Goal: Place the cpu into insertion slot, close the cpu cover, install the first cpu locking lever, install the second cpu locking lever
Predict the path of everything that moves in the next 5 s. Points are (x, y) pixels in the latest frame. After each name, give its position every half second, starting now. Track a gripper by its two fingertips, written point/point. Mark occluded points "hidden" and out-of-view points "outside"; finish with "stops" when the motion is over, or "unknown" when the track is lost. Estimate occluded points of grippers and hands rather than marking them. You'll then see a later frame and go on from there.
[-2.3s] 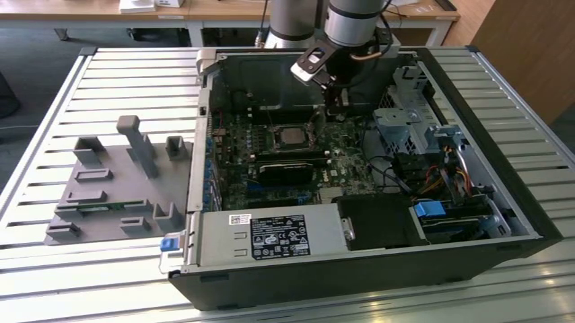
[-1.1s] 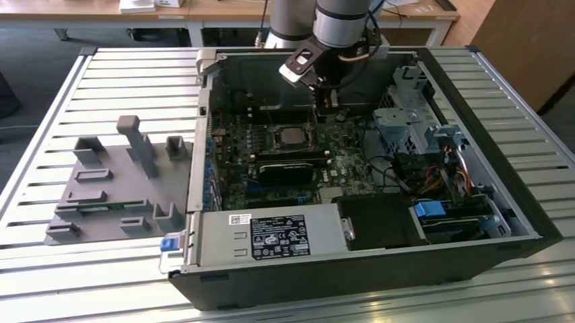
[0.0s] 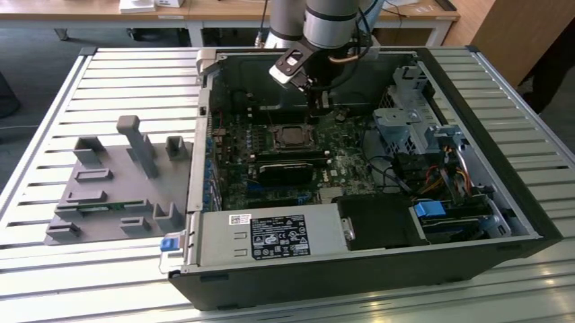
gripper: (312, 134)/(312, 134) (309, 134)/(309, 134) (305, 135)/(305, 135) (300, 135)/(300, 135) (297, 135)/(297, 135) stops

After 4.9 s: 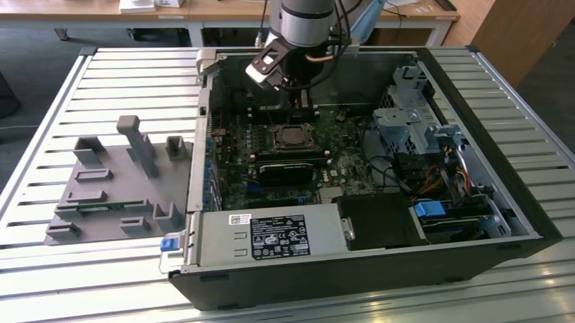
gripper: (294, 133)/(294, 133) (294, 132)/(294, 132) (294, 130)/(294, 130) (295, 127)/(295, 127) (296, 123)/(296, 123) stops

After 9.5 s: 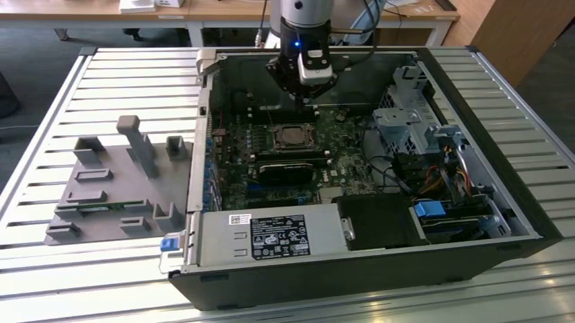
gripper: (299, 121)/(299, 121) (299, 121)/(299, 120) (299, 120)/(299, 120) (299, 120)/(299, 120) (299, 120)/(299, 120) (299, 120)/(298, 120) (297, 120)/(297, 120) (292, 121)/(292, 121) (285, 121)/(284, 121) (280, 121)/(280, 121) (274, 122)/(274, 122)

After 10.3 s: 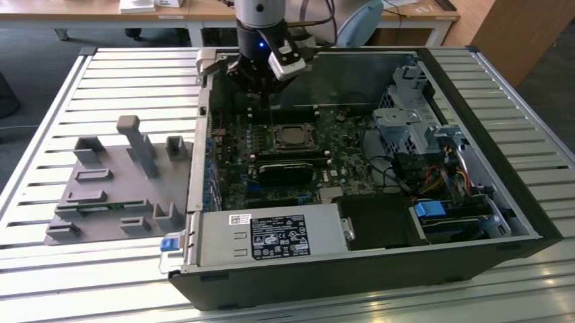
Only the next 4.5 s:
metal CPU locking lever: (271, 117) (274, 116) (280, 117) (287, 118) stops
gripper: (263, 116)/(263, 116) (267, 116)/(266, 116) (272, 116)/(272, 116) (276, 116)/(276, 116) (280, 116)/(280, 116) (280, 114)/(280, 114) (283, 115)/(282, 115) (285, 118)/(285, 118) stops

